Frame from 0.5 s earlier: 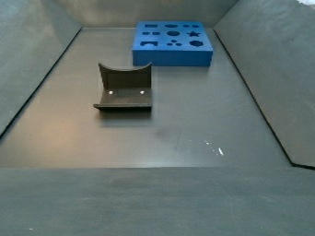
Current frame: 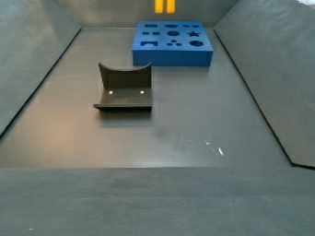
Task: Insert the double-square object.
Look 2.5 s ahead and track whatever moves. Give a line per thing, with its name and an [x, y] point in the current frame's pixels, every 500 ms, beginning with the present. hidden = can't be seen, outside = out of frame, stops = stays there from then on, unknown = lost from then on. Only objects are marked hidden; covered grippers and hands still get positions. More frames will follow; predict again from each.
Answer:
yellow double-square peg: [165, 4] [158, 7] [152, 9] [148, 11] [148, 13] [146, 15]

